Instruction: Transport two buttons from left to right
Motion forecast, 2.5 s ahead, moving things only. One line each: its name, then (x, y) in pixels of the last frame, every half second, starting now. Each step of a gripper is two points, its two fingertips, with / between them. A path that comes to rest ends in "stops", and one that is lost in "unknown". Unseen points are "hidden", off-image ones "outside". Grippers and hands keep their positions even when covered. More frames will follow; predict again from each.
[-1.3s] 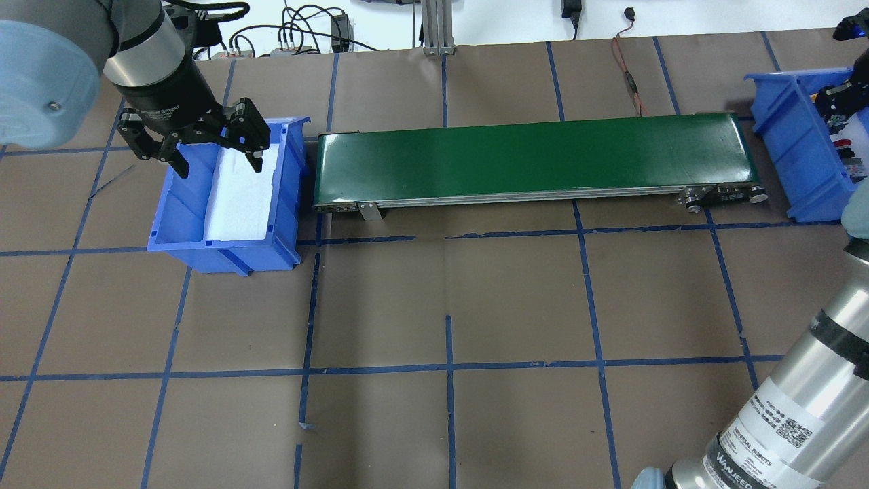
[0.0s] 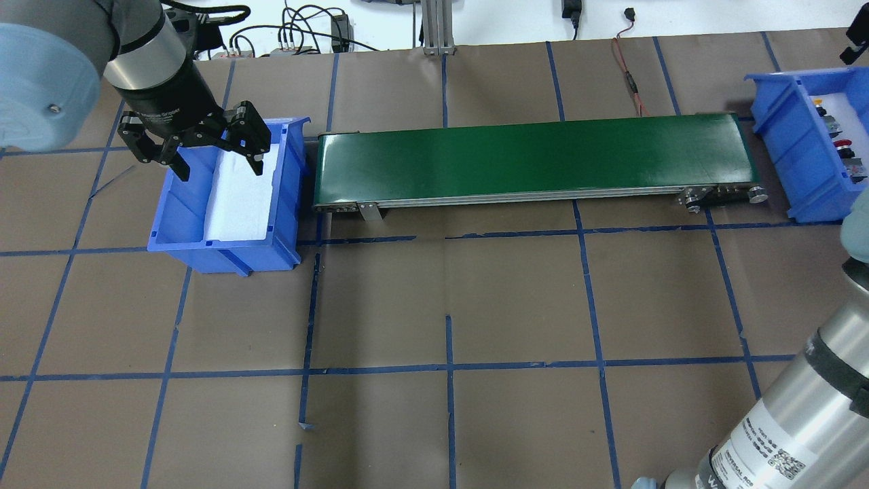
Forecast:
robot's right gripper: (845, 60)/outside (749, 34)/(779, 30) (667, 63)/(711, 60) (639, 126)/(705, 120) (615, 145)/(682, 131) (606, 143)/(677, 132)

